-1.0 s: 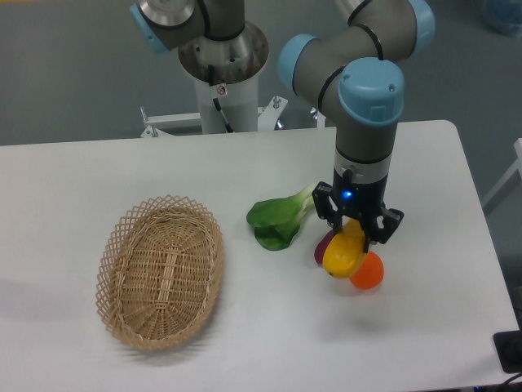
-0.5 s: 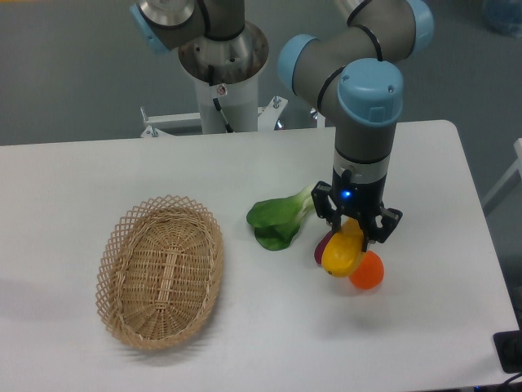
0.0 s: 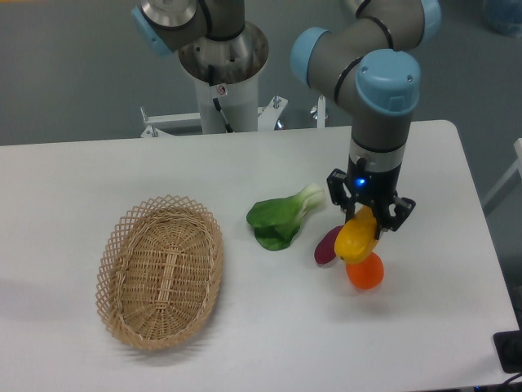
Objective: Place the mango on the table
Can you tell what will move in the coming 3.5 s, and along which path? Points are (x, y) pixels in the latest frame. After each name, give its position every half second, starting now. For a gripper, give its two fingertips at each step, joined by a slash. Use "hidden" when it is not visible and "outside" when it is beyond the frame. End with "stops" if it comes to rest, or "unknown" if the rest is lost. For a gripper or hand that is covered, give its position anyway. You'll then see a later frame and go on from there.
yellow mango: (357, 234) (384, 207) (382, 202) (377, 201) (375, 202) (379, 202) stops
gripper: (374, 235)/(350, 223) (401, 210)/(379, 197) (407, 202)/(390, 187) (394, 203)/(377, 188) (397, 208)/(370, 184) (423, 207)/(388, 181) (445, 204)/(402, 176) (448, 209)/(402, 181)

